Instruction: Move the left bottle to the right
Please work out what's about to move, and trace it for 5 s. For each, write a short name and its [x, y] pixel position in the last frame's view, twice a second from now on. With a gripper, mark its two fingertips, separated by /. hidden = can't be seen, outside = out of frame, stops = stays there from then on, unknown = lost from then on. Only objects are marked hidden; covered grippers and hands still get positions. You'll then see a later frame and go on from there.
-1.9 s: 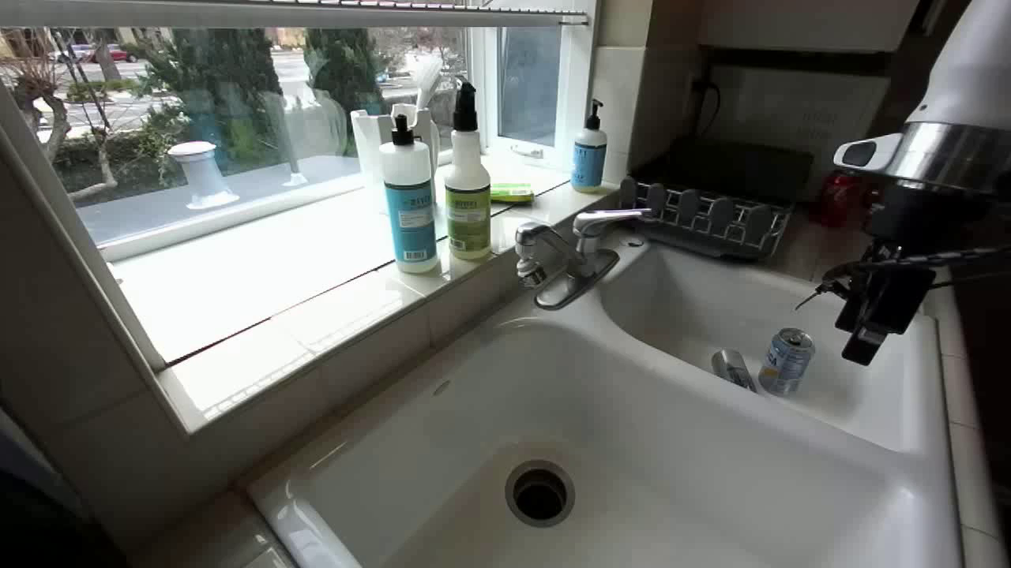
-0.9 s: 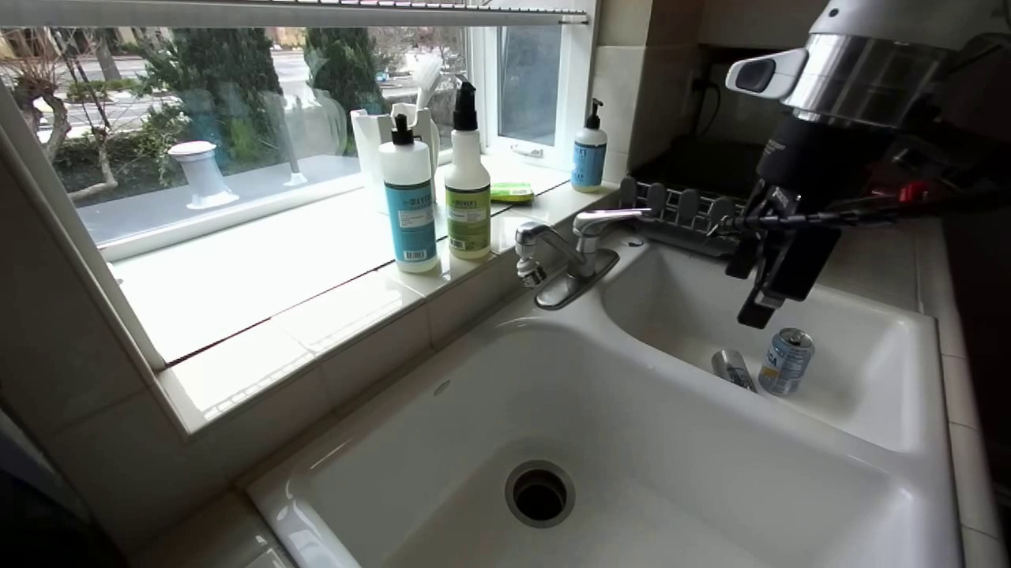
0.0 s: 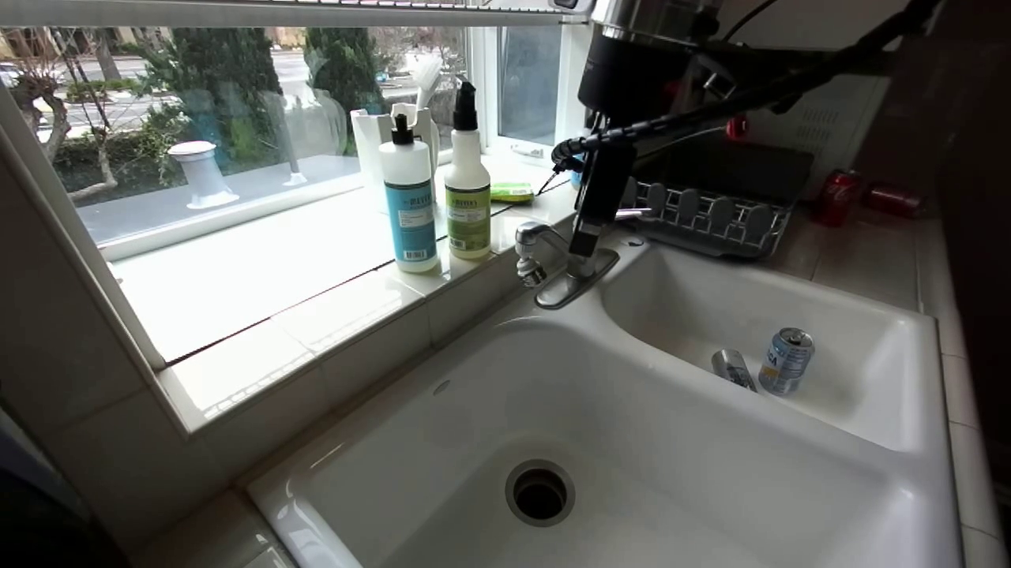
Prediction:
gripper: [583, 212]/[581, 253] [522, 170]/[509, 209] [474, 149]/[439, 181] [443, 135]/[397, 166] [430, 130]/[382, 159] [426, 132]/[378, 162] [418, 138]/[376, 163] [415, 138]/[375, 163] [414, 135]/[374, 159] [417, 125]/[371, 152] [421, 119]/[365, 145]

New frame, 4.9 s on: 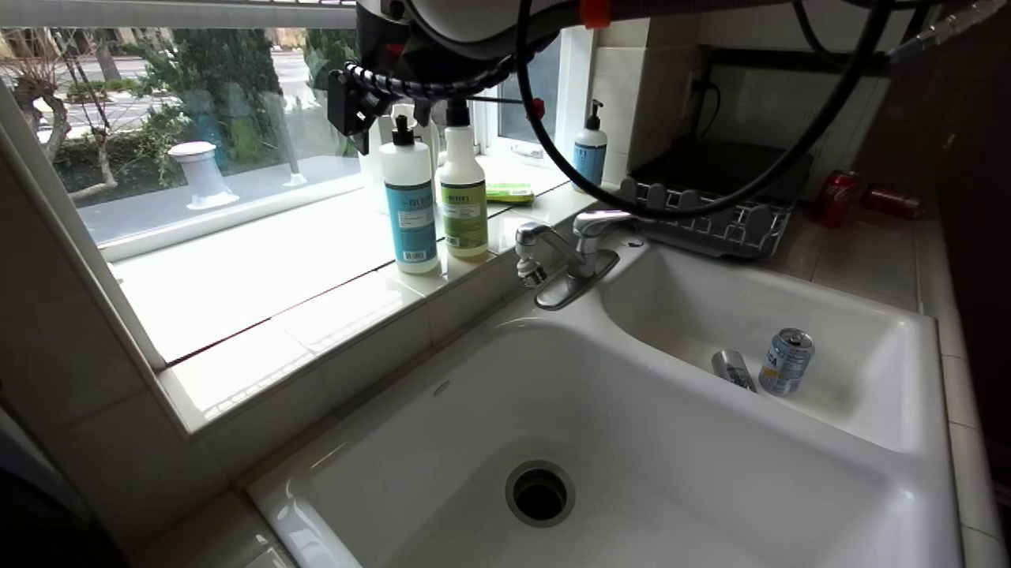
white bottle with teal label: [409, 200] [409, 200] [406, 199] [401, 195] [392, 186] [416, 176] [451, 150] [515, 82] [560, 59] [553, 81] [531, 112]
gripper: [419, 121]/[365, 148] [415, 123]/[374, 141] [404, 129]/[384, 137] [399, 124]/[379, 132] [392, 109]/[371, 116] [392, 105]/[369, 112] [448, 52]/[423, 58] outside outside [567, 3]/[546, 6] [542, 42]/[524, 47]

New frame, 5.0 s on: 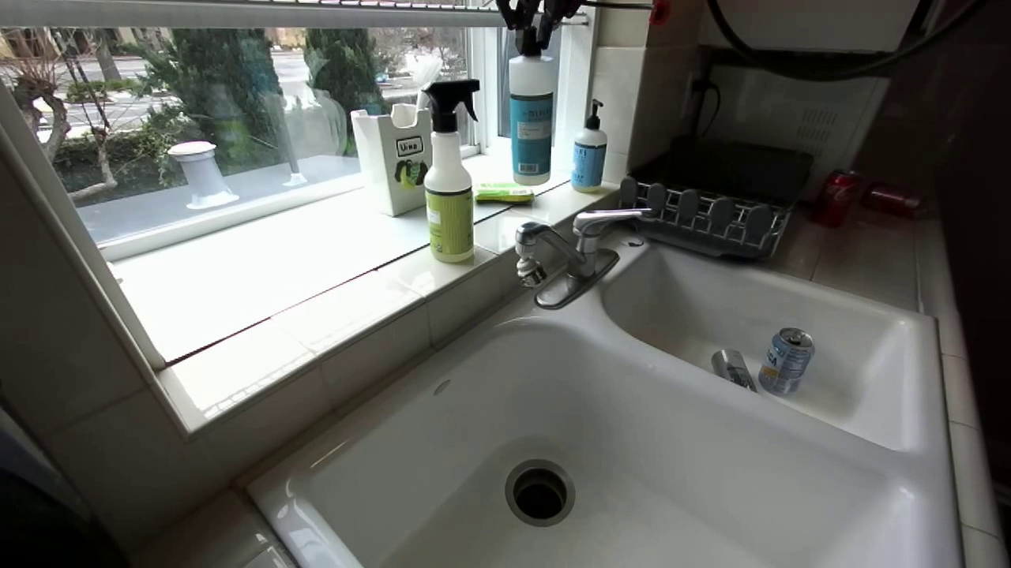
white bottle with teal label: [531, 112] [522, 128] [512, 141] [507, 149] [507, 153] [508, 154] [509, 166] stops
gripper: [542, 42]/[524, 47] [530, 64]/[513, 69] [522, 76]/[505, 81] [518, 88]/[502, 91] [518, 91]/[502, 94] [520, 93]/[504, 97] [516, 109]/[501, 113] [523, 105]/[492, 114] [555, 86]/[503, 101] [582, 88]/[527, 105] [588, 108]/[529, 132]

